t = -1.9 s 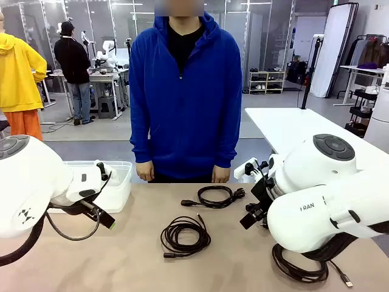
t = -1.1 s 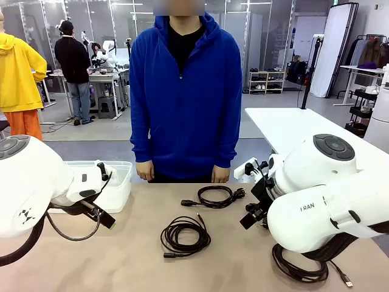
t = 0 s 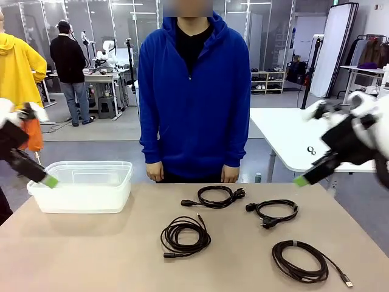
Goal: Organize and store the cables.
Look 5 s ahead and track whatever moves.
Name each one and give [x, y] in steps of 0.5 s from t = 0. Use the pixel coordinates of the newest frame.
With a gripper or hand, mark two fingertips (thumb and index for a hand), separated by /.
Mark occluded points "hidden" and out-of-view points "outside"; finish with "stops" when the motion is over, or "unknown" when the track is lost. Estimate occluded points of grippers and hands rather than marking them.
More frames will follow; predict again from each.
black power cord: [214, 197] [214, 197] [214, 197] [214, 197] [214, 196] [212, 193] [206, 169] [196, 125] [215, 120] [239, 117] [245, 118]
hand on the left: [163, 178]/[159, 181] [166, 178]/[162, 180] [164, 177]/[160, 180] [158, 176]/[154, 179] [155, 176]/[151, 179] [152, 174]/[148, 177] [160, 175]/[156, 178] [179, 142]/[188, 150] [197, 124]/[209, 133] [226, 110]/[242, 119] [239, 106]/[252, 115]
hand on the right: [222, 181]/[226, 182] [225, 180]/[229, 182] [223, 180]/[227, 182] [215, 179]/[218, 182] [204, 178]/[208, 182] [191, 182]/[200, 187] [197, 147]/[202, 151] [200, 105]/[202, 113] [218, 101]/[220, 110] [237, 102]/[241, 108] [243, 105]/[246, 112]
robot's left gripper: [57, 187]/[45, 173] [0, 184]/outside outside stops
robot's right gripper: [311, 168]/[294, 184] [383, 166]/[368, 179] outside/[388, 179] outside/[387, 179] outside/[387, 179] outside/[387, 179] outside/[387, 179] outside/[387, 179] outside/[387, 179] outside/[387, 179] outside/[380, 180]

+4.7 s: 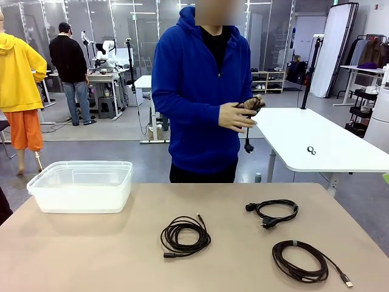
black power cord: [249, 117] [242, 119] [235, 122] [235, 124] [246, 125] [254, 122] [259, 118] [258, 120] [252, 125] [234, 129] [209, 131]
hand on the left: [239, 104]/[256, 113] [239, 107]/[249, 116] [239, 110]/[242, 119] [244, 112]/[243, 121] [257, 113]/[257, 121] [289, 130]/[293, 138] [301, 134]/[305, 140] [284, 126]/[286, 130] [257, 119]/[258, 121] [230, 116]/[232, 119] [203, 118]/[205, 120]
hand on the right: [244, 102]/[249, 108] [242, 106]/[244, 114] [240, 110]/[239, 120] [243, 113]/[240, 124] [252, 113]/[250, 122] [257, 110]/[258, 119] [261, 108]/[264, 114] [259, 108]/[261, 115] [250, 112]/[249, 120] [232, 115]/[231, 123] [208, 118]/[209, 125]
robot's right gripper: outside/[386, 179] outside/[379, 181] [361, 167]/[341, 177] [333, 177]/[309, 181] [322, 187]/[298, 188] [321, 188]/[297, 189] [311, 204]/[288, 205] [309, 203]/[286, 202] [299, 208]/[288, 208] [298, 209]/[288, 208] [295, 208]/[292, 208]

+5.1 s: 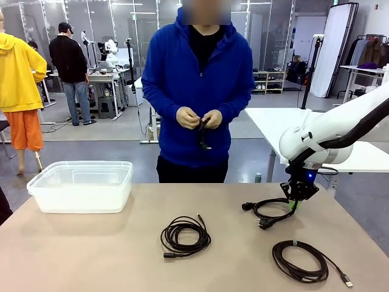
black power cord: [204, 132] [187, 127] [171, 122] [170, 121] [180, 125] [188, 127] [193, 126] [197, 126] [198, 127] [197, 128] [197, 123]
black power cord: [271, 212] [273, 200] [274, 188] [265, 182] [239, 180] [211, 177] [186, 173] [188, 173] [185, 173] [167, 179] [153, 197]
hand on the left: [198, 118]/[200, 120] [183, 112]/[184, 117] [168, 106]/[167, 114] [166, 105]/[165, 111] [173, 109]/[175, 113] [180, 111]/[183, 115] [186, 111]/[188, 115] [187, 112]/[189, 117] [187, 115]/[190, 120] [188, 117]/[190, 121] [192, 108]/[194, 112]
hand on the right: [203, 119]/[205, 125] [188, 114]/[189, 122] [173, 110]/[172, 119] [171, 108]/[170, 117] [183, 108]/[180, 118] [192, 109]/[188, 119] [197, 109]/[193, 117] [202, 110]/[198, 117] [205, 113]/[201, 119] [203, 118]/[200, 125] [202, 109]/[199, 115]
robot's right gripper: [295, 207]/[293, 207] [304, 195]/[301, 195] [302, 179]/[299, 179] [288, 164]/[285, 165] [261, 159]/[258, 160] [229, 158]/[226, 159] [205, 150]/[202, 151] [206, 150]/[203, 152] [204, 149]/[201, 151] [185, 157]/[183, 158] [169, 177]/[167, 178]

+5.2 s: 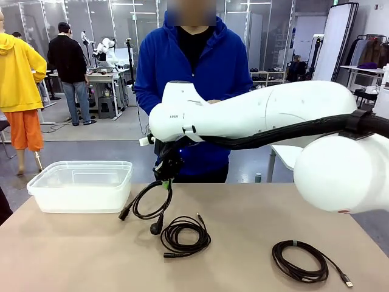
black power cord: [197, 120] [196, 113] [196, 110] [195, 110] [195, 111] [194, 111] [195, 112] [195, 112] [193, 113] [192, 115] [192, 119]
black power cord: [150, 206] [140, 223] [137, 232] stops
hand on the left: [193, 103]/[196, 106] [195, 95]/[197, 101] [194, 92]/[197, 98] [193, 91]/[196, 97] [193, 91]/[195, 97] [192, 91]/[194, 96] [194, 94]/[195, 98] [194, 94]/[195, 98] [194, 95]/[196, 99] [194, 97]/[196, 101] [194, 99]/[195, 105]
hand on the right: [202, 102]/[199, 108] [201, 97]/[199, 103] [200, 94]/[198, 100] [199, 94]/[196, 100] [198, 93]/[195, 99] [197, 93]/[194, 100] [198, 95]/[196, 100] [197, 93]/[197, 99] [197, 94]/[197, 99] [197, 97]/[196, 102] [197, 103]/[196, 108]
robot's left gripper: outside outside outside outside outside outside outside outside outside [46, 180]/[51, 155] [101, 186]/[108, 160]
robot's right gripper: [168, 186]/[166, 187] [158, 207]/[155, 208] [161, 207]/[149, 213] [167, 195]/[153, 202] [195, 174]/[180, 184] [225, 170]/[212, 179] [259, 170]/[248, 179] [283, 190]/[272, 202] [289, 190]/[280, 206] [289, 189]/[281, 207] [294, 191]/[286, 209]

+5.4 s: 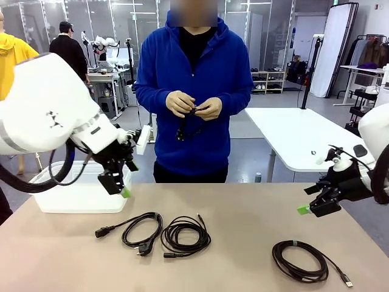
black power cord: [192, 123] [193, 123] [193, 122] [191, 122] [192, 121] [192, 121] [193, 121] [196, 128] [197, 132] [202, 133] [209, 137]
hand on the left: [194, 100]/[194, 108] [194, 103]/[199, 101] [192, 108]/[195, 106] [192, 103]/[196, 99] [189, 110]/[198, 102] [191, 110]/[196, 105] [193, 110]/[195, 108] [191, 112]/[194, 110] [193, 118]/[198, 116] [198, 123]/[201, 126] [199, 130]/[198, 136]
hand on the right: [197, 108]/[195, 113] [198, 108]/[196, 113] [196, 104]/[193, 109] [197, 107]/[194, 111] [201, 109]/[199, 114] [199, 106]/[198, 110] [198, 102]/[196, 106] [200, 111]/[198, 117] [203, 118]/[202, 123] [208, 123]/[206, 131] [216, 134]/[208, 144]
robot's left gripper: [127, 195]/[135, 170] [138, 202]/[146, 177] [139, 203]/[145, 178] [139, 203]/[146, 178] [143, 209]/[151, 186] [147, 213]/[155, 193] [151, 222]/[159, 203] [151, 225]/[160, 207] [155, 222]/[157, 218] [155, 220]/[157, 218] [156, 210]/[157, 208]
robot's right gripper: [306, 193]/[299, 211] [322, 192]/[316, 209] [327, 192]/[322, 211] [327, 192]/[322, 211] [340, 194]/[337, 213] [358, 201]/[359, 223] stops

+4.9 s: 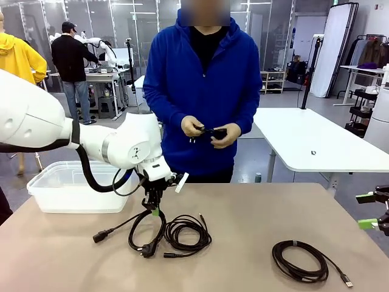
black power cord: [209, 133] [220, 139] [235, 141] [256, 159] [267, 198] [269, 209] stops
black power cord: [140, 233] [136, 212] [133, 189] [119, 182] [120, 182] [98, 171] [69, 151] [61, 153] [66, 161] [67, 177] [65, 184]
hand on the left: [202, 126]/[200, 133] [212, 128]/[212, 136] [227, 127]/[230, 136] [219, 148]/[221, 157] [166, 158]/[163, 162] [176, 163]/[173, 167] [181, 170]/[179, 175] [189, 181]/[185, 184] [175, 182]/[171, 186] [188, 182]/[183, 189] [207, 185]/[198, 198]
hand on the right: [215, 129]/[211, 142] [224, 137]/[215, 147] [235, 142]/[224, 150] [261, 156]/[248, 163] [272, 191]/[264, 194] [267, 191]/[283, 194] [261, 163]/[258, 170] [241, 159]/[243, 163] [234, 161]/[236, 164] [244, 164]/[245, 168] [257, 166]/[257, 170]
robot's left gripper: [156, 214]/[157, 212] [152, 195]/[153, 193] [143, 166]/[145, 164] [128, 157]/[129, 155] [128, 157]/[130, 155] [106, 146]/[107, 144] [77, 129]/[78, 127] [66, 131]/[67, 130] [67, 141]/[68, 139] [68, 159]/[69, 157] [67, 174]/[67, 169]

